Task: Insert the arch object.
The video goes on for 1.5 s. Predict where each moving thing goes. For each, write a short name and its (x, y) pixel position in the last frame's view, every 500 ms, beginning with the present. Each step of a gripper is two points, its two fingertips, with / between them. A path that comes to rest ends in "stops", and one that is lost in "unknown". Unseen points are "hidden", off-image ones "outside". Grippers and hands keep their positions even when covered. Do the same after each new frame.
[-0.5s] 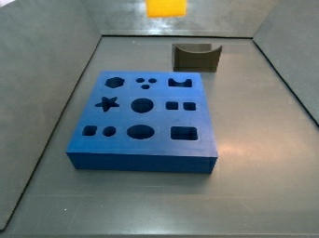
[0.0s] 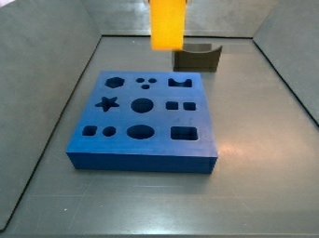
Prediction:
yellow arch block: (167, 22) (178, 43) (183, 62) (179, 67)
robot gripper: (149, 3)/(187, 3) (161, 39)/(195, 40) (167, 59)/(198, 60) (165, 65)/(194, 67)

